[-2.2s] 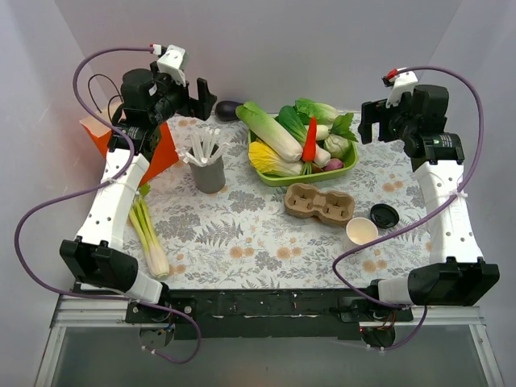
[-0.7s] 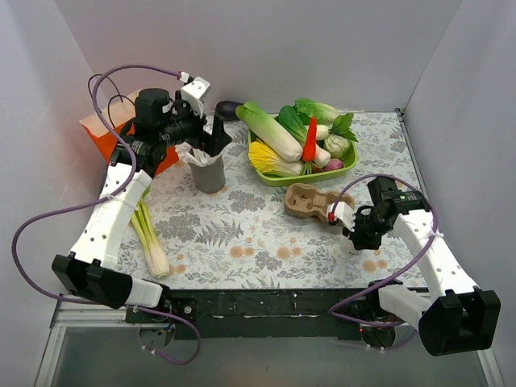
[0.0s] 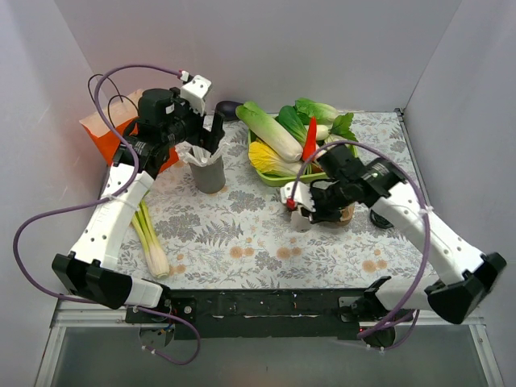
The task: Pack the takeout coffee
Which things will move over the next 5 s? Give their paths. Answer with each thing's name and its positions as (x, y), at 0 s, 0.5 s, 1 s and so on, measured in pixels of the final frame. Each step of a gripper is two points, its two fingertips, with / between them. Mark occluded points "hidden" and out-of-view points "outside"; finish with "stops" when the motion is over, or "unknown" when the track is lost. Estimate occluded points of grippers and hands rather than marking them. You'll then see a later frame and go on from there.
white paper cup: (302, 216) (262, 218) (253, 229) (254, 234) stops
black cup lid: (384, 215) hidden hidden hidden hidden (384, 215) (384, 215) (382, 212) (366, 179) (350, 146) (278, 195)
robot's left gripper: (195, 116)/(224, 132) (152, 105)/(188, 113) (148, 106)/(185, 114) (152, 118)/(187, 127) (186, 135)/(215, 148) (205, 138)/(230, 153) (207, 139)/(231, 154) (208, 138)/(232, 152) (209, 138)/(233, 152) (208, 168)/(232, 181) (210, 193)/(232, 205)
robot's right gripper: (311, 222)/(311, 222) (264, 224)/(264, 224) (259, 232)/(259, 232) (267, 246)/(260, 238) (333, 191)/(337, 180) (374, 217)/(380, 212) (377, 223)/(382, 218) (377, 227)/(381, 223) (381, 223)/(381, 223) (351, 157)/(351, 157) (273, 201)/(273, 201)

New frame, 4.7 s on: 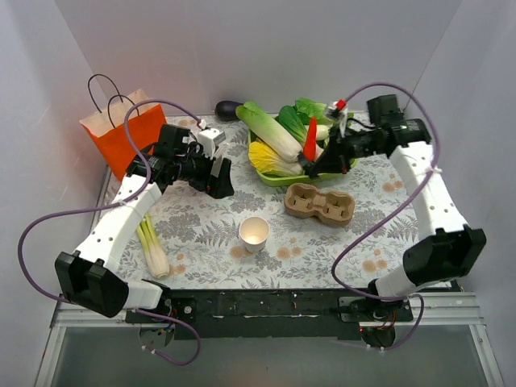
black cup lid: (307, 164) (264, 209) (253, 223) (254, 223) (253, 223) (251, 224) (251, 225) (252, 226) (253, 227) stops
robot's left gripper: (212, 180)/(234, 192) (211, 198)/(232, 211) (222, 204)/(238, 219) (227, 209)/(242, 223) (228, 207)/(243, 221) (231, 208)/(245, 222) (232, 211)/(246, 223) stops
robot's right gripper: (310, 170)/(310, 170) (268, 207)/(268, 207) (257, 219)/(257, 219) (256, 217)/(256, 217) (255, 216)/(255, 216) (257, 216)/(257, 217) (259, 216)/(259, 216) (260, 215)/(261, 215) (263, 218)/(264, 218) stops

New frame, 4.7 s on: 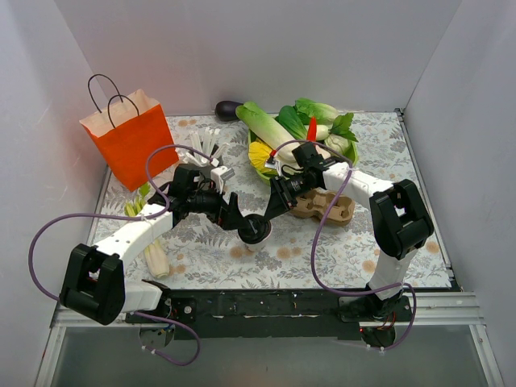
robot's left gripper: (234, 213)/(248, 224) (234, 214)/(249, 225) (238, 217)/(252, 228) (241, 214)/(255, 224) (242, 211)/(257, 221) (245, 210)/(260, 220) (247, 209)/(261, 219) (248, 208)/(262, 218) (247, 208)/(263, 217) (246, 201)/(262, 211) (233, 216)/(248, 220)

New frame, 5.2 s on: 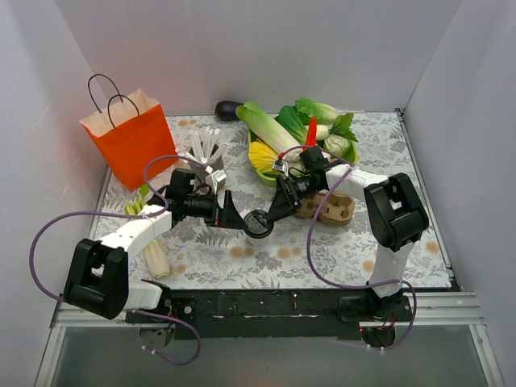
robot's left gripper: (235, 226)/(248, 227) (238, 228)/(250, 226) (239, 230)/(250, 227) (240, 232)/(251, 228) (242, 235)/(252, 230) (243, 237)/(252, 232) (245, 238)/(252, 233) (245, 231)/(253, 229) (245, 239)/(255, 240) (247, 242)/(257, 242) (249, 244)/(259, 240)
robot's right gripper: (267, 216)/(271, 219) (265, 216)/(270, 219) (264, 218)/(268, 221) (263, 219)/(267, 222) (263, 221)/(266, 224) (264, 222)/(266, 225) (264, 224)/(267, 225) (262, 223)/(265, 223) (261, 222)/(265, 222) (263, 231)/(268, 231) (263, 230)/(267, 231)

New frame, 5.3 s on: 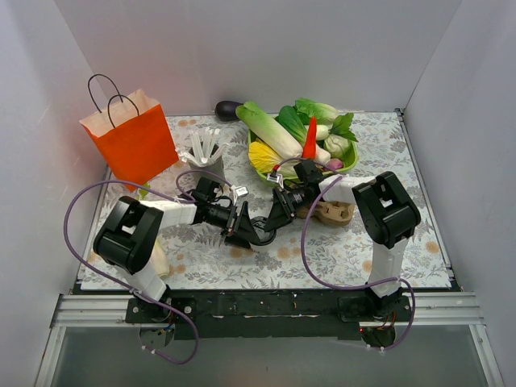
white paper cup: (260, 234) (259, 231) (258, 230) (257, 229) (256, 228) (255, 228) (254, 227) (253, 227) (251, 227) (249, 228) (246, 229)
black cup lid: (261, 231) (260, 228) (258, 226) (257, 225) (256, 223) (256, 223) (255, 223) (254, 223) (251, 223) (248, 223) (246, 225)
robot's left gripper: (249, 246)/(259, 241) (249, 241)/(259, 238) (246, 235)/(257, 231) (241, 235)/(252, 232) (240, 221)/(251, 219) (242, 212)/(254, 206) (241, 214)/(253, 210) (241, 214)/(253, 209) (239, 214)/(251, 209) (238, 221)/(249, 214) (238, 221)/(248, 215)

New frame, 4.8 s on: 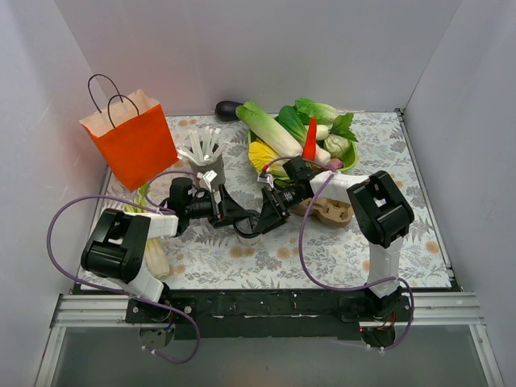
white paper cup: (248, 228) (243, 230) (243, 230) (245, 228) (245, 222) (245, 222) (245, 222) (243, 222) (240, 221) (237, 221) (236, 221)
black cup lid: (248, 224) (242, 226) (243, 226) (245, 224) (244, 217) (244, 217) (244, 217) (242, 217) (239, 217) (236, 217) (235, 216)
robot's left gripper: (238, 221)/(249, 214) (234, 226)/(245, 222) (227, 230)/(239, 224) (233, 233)/(241, 226) (235, 217)/(244, 211) (227, 225)/(237, 215) (228, 230)/(236, 216) (230, 234)/(235, 218) (230, 235)/(235, 219) (227, 229)/(233, 214) (223, 228)/(232, 215)
robot's right gripper: (256, 230)/(261, 232) (253, 227)/(257, 230) (251, 226)/(256, 228) (248, 219)/(252, 220) (253, 216)/(257, 217) (253, 215)/(257, 217) (252, 216)/(256, 218) (253, 217)/(256, 221) (253, 218)/(255, 223) (249, 220)/(252, 221) (244, 216)/(248, 216)

